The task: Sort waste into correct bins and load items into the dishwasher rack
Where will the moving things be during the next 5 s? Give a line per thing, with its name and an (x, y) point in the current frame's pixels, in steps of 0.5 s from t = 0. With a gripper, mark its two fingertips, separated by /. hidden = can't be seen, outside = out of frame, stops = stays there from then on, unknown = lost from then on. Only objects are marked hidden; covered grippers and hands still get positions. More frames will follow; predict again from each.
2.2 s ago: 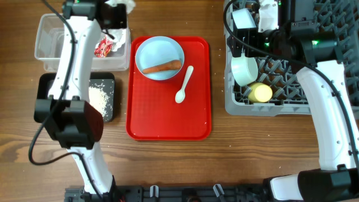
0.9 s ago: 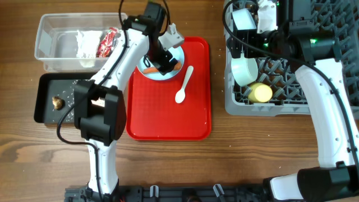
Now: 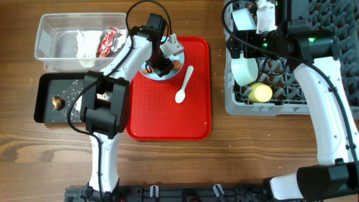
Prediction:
orange carrot: (163, 67) (154, 58) (145, 48) (126, 55) (91, 86) (77, 98) stops
light blue plate: (160, 58) (159, 60) (159, 61) (158, 62) (158, 62) (158, 62) (158, 62) (158, 62) (158, 62) (158, 60) (173, 49)
robot's left gripper: (160, 62)/(168, 72) (161, 65)/(168, 70) (162, 69)/(165, 70) (94, 61)/(98, 61) (75, 106)/(77, 104) (75, 112)/(89, 92) (104, 60)/(133, 58) (139, 62)/(166, 67) (137, 66)/(164, 63) (126, 67)/(153, 60) (126, 67)/(153, 60)
robot's right gripper: (227, 44)/(255, 42) (227, 44)/(255, 42) (227, 44)/(256, 42) (227, 45)/(256, 43) (228, 44)/(256, 41) (228, 44)/(256, 42) (216, 33)/(240, 30) (185, 32)/(207, 33) (179, 46)/(191, 49) (176, 60)/(179, 62) (187, 54)/(187, 54)

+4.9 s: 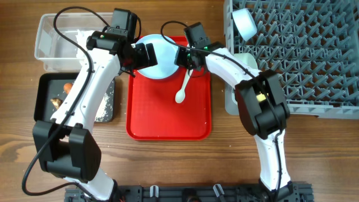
light blue plate: (157, 57) (236, 19) (273, 30) (279, 35) stops
white plastic spoon: (184, 85) (184, 85) (184, 85) (184, 85) (184, 85) (184, 85) (184, 84) (186, 82) (289, 76) (297, 101) (296, 103)
robot's left gripper: (126, 67)/(153, 60) (126, 67)/(153, 60) (126, 67)/(153, 60) (126, 67)/(153, 60) (126, 67)/(153, 60) (99, 71)/(122, 55) (93, 72)/(115, 54) stops
robot's right gripper: (180, 61)/(180, 61) (263, 8)/(263, 8) (305, 22)/(305, 22) (269, 24)/(298, 21) (187, 68)/(209, 73) (174, 87)/(187, 92) (178, 88)/(182, 89) (181, 86)/(182, 86) (288, 66)/(289, 67) (299, 94)/(299, 95) (282, 82)/(296, 97)

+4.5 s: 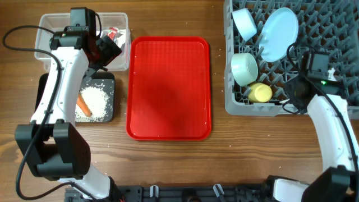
robot's left gripper: (93, 72)/(115, 54) (93, 72)/(115, 54) (93, 72)/(115, 54) (93, 72)/(115, 54) (93, 72)/(115, 54) (93, 73)/(115, 55) (83, 65)/(113, 58) (90, 109)/(117, 104) stops
robot's right gripper: (298, 95)/(298, 96) (281, 79)/(295, 93) (286, 79)/(319, 88) (252, 97)/(282, 92) (252, 104)/(280, 102) stops

